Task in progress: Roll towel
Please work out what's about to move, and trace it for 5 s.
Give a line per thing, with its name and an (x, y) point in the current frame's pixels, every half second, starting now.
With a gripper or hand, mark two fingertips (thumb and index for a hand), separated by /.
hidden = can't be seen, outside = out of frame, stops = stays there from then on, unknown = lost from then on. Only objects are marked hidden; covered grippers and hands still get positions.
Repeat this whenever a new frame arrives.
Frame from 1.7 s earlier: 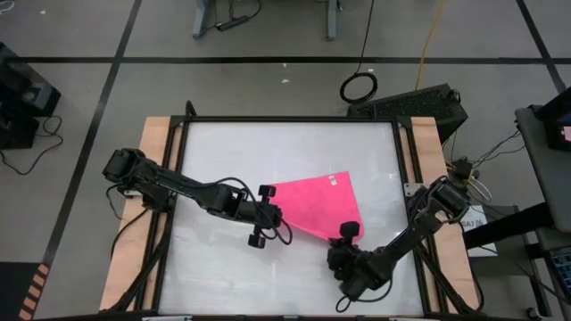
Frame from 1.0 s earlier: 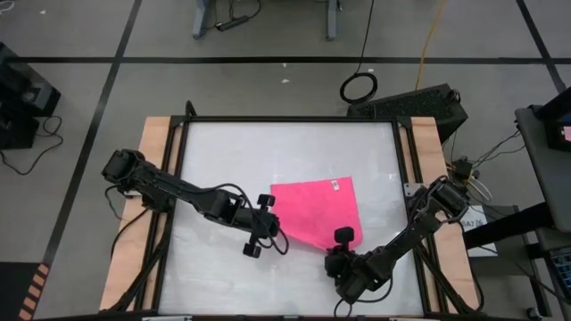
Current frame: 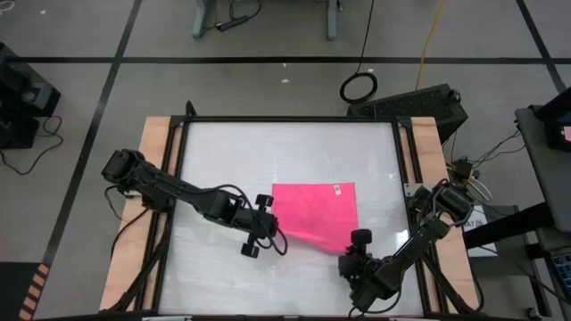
robot's left gripper: (274, 231)/(274, 231) (270, 233)/(270, 233) (268, 234)/(268, 234) (277, 198)/(277, 198) (278, 191)/(278, 192) (280, 183)/(281, 189) (289, 208)/(287, 218) (287, 217)/(286, 222) stops
robot's right gripper: (347, 251)/(347, 247) (348, 250)/(348, 250) (348, 248)/(348, 248) (347, 214)/(347, 214) (353, 213)/(355, 203) (353, 222)/(354, 214) (347, 217)/(347, 211) (348, 213)/(348, 212) (355, 206)/(355, 206) (364, 198)/(366, 194) (343, 202)/(346, 192)

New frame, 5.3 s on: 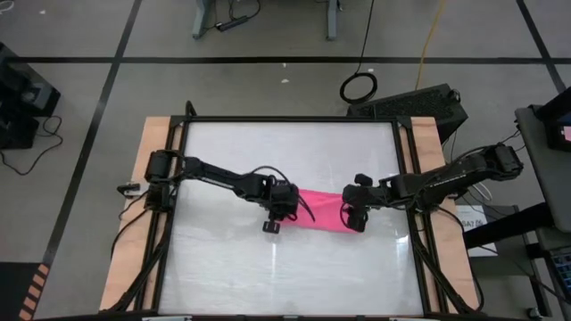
pink towel: (319, 210) (314, 210) (312, 208) (310, 206) (310, 206) (310, 206) (309, 206) (308, 207) (308, 206) (309, 201) (311, 201)
silver laptop: hidden hidden hidden hidden hidden hidden hidden (25, 155) (69, 123) (112, 98) (133, 95)
hand on the left: outside outside outside outside outside outside outside (50, 164)/(46, 172) (108, 128)/(105, 138) (145, 106)/(142, 115) (161, 106)/(158, 113)
hand on the right: outside outside outside outside outside outside outside (31, 84)/(41, 80) outside (166, 29)/(175, 26) (194, 33)/(202, 34)
robot's left gripper: (288, 210)/(286, 215) (301, 191)/(301, 197) (299, 199)/(299, 203) (295, 191)/(295, 196) (307, 210)/(308, 215) (295, 230)/(296, 235) (287, 212)/(288, 217) (287, 211)/(288, 216) (285, 197)/(285, 202) (288, 181)/(288, 186) (296, 206)/(297, 211)
robot's right gripper: (341, 211)/(343, 203) (339, 231)/(340, 224) (343, 238)/(345, 231) (348, 252)/(348, 244) (360, 243)/(360, 235) (351, 230)/(352, 222) (340, 214)/(343, 207) (336, 221)/(338, 214) (335, 236)/(337, 230) (321, 241)/(323, 235) (327, 227)/(328, 220)

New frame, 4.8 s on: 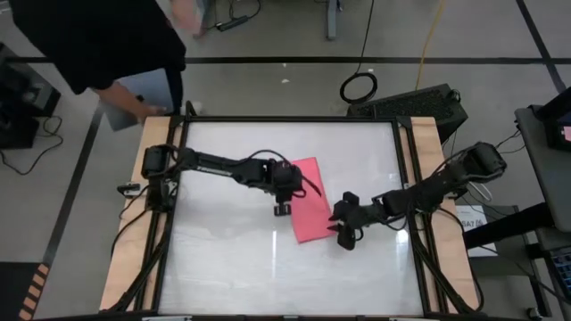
silver laptop: (136, 99) (128, 88) (121, 78) (114, 67) (43, 89) hidden hidden hidden hidden hidden hidden
hand on the left: (166, 109)/(162, 116) (152, 101)/(148, 107) (139, 93)/(134, 99) (125, 86)/(120, 90) (55, 100)/(55, 110) outside outside outside outside outside outside
hand on the right: (192, 33)/(200, 33) (198, 33)/(206, 35) (204, 34)/(212, 37) (210, 34)/(218, 39) (137, 95)/(145, 100) (108, 156)/(111, 162) (80, 217)/(78, 224) (52, 278)/(45, 286) (65, 260)/(64, 260) (69, 258)/(77, 251) outside
robot's left gripper: (292, 191)/(292, 196) (300, 226)/(301, 231) (294, 225)/(294, 230) (286, 219)/(286, 224) (290, 227)/(290, 233) (295, 233)/(296, 238) stops
robot's right gripper: (327, 228)/(328, 221) (326, 223)/(326, 216) (322, 230)/(323, 223) (320, 234)/(321, 228) (319, 231)/(319, 224) (328, 230)/(327, 221) (332, 229)/(331, 221) (333, 231)/(332, 222) (333, 230)/(332, 222) (334, 235)/(333, 226) (330, 247)/(329, 238)

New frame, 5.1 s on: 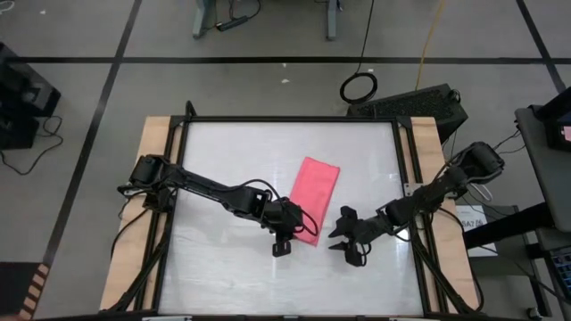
robot's left gripper: (296, 232)/(296, 238) (296, 232)/(296, 238) (305, 230)/(305, 236) (320, 226)/(320, 232) (320, 223)/(320, 229) (301, 224)/(301, 230) (293, 228)/(293, 234) (289, 229)/(289, 234) stops

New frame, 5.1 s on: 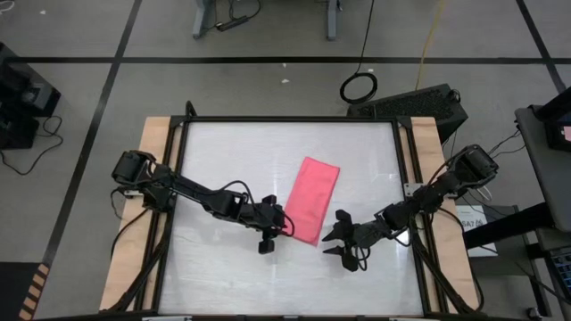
robot's right gripper: (323, 252)/(322, 242) (323, 252)/(322, 242) (323, 252)/(322, 242) (323, 252)/(322, 242) (323, 252)/(322, 242) (323, 252)/(322, 242) (314, 261)/(311, 250) (309, 252)/(307, 241) (313, 244)/(313, 237) stops

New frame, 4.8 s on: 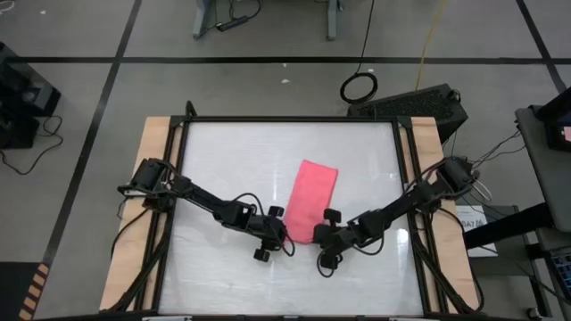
pink towel: (310, 202) (317, 207) (311, 210) (303, 213) stops
silver laptop: hidden hidden hidden hidden hidden hidden hidden hidden (25, 305) (29, 281) (18, 251)
hand on the left: outside outside outside outside outside outside outside outside (59, 302)/(56, 315) (66, 278)/(63, 292) (45, 260)/(40, 272)
robot's left gripper: (286, 236)/(283, 245) (287, 229)/(285, 238) (285, 237)/(285, 238) (286, 255)/(286, 255) (288, 249)/(288, 249) stops
robot's right gripper: (312, 241)/(312, 241) (313, 247)/(313, 247) (314, 249)/(314, 249) (320, 248)/(320, 248) (323, 248)/(323, 248) (322, 253)/(322, 253) (318, 251)/(318, 251) (314, 247)/(314, 247) (314, 241)/(314, 240) stops

